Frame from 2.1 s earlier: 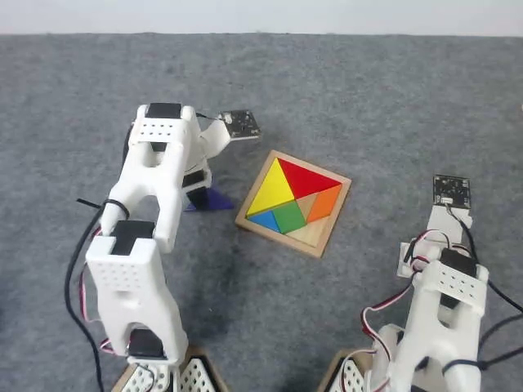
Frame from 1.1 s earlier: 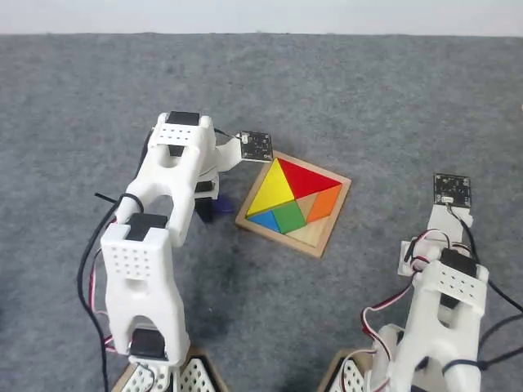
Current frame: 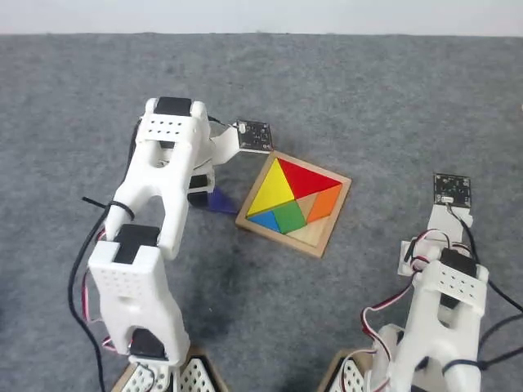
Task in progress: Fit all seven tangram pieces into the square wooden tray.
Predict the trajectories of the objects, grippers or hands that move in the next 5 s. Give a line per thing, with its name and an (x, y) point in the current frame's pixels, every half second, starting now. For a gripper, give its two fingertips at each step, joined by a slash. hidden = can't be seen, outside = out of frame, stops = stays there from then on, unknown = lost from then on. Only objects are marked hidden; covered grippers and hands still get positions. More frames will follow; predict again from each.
purple triangle tangram piece: (215, 203) (215, 203) (217, 204) (216, 201) (216, 198) (218, 195) hidden (301, 220) (308, 227) (315, 235) hidden
left gripper: (199, 207)/(199, 189) (220, 216)/(215, 193) (218, 222)/(215, 197) (212, 208)/(210, 191) (209, 199)/(208, 189) (214, 202)/(213, 192) (261, 203)/(258, 193) (299, 218)/(295, 209) (312, 236)/(306, 225) (317, 244)/(312, 231) (312, 235)/(306, 224)
right gripper: (419, 244)/(427, 247) (419, 244)/(427, 247) (419, 244)/(427, 247) (419, 244)/(427, 247) (419, 244)/(427, 247) (419, 244)/(427, 247) (420, 244)/(428, 247) (427, 247)/(435, 249) (431, 248)/(439, 251) stops

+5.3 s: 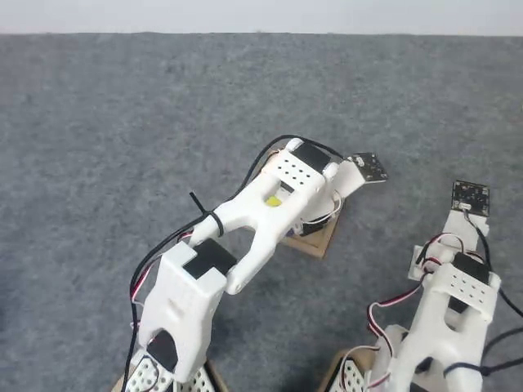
purple triangle tangram piece: hidden hidden (298, 209) (298, 207) (298, 207) (308, 223) (309, 226) (310, 228) stops
left gripper: (308, 230)/(303, 220) (303, 224)/(299, 213) (298, 217)/(294, 206) (296, 197)/(292, 185) (291, 196)/(287, 184) (308, 210)/(304, 200) (275, 200)/(269, 193) (242, 189)/(234, 185) (208, 179)/(199, 178) (188, 214)/(179, 214) (193, 228)/(184, 228)
right gripper: (431, 248)/(439, 251) (431, 248)/(439, 251) (431, 248)/(439, 251) (431, 248)/(439, 251) (429, 248)/(437, 251) (429, 248)/(437, 251) (417, 248)/(425, 249) (406, 247)/(414, 248) (394, 247)/(402, 247) (381, 257)/(390, 256) (381, 257)/(390, 256)

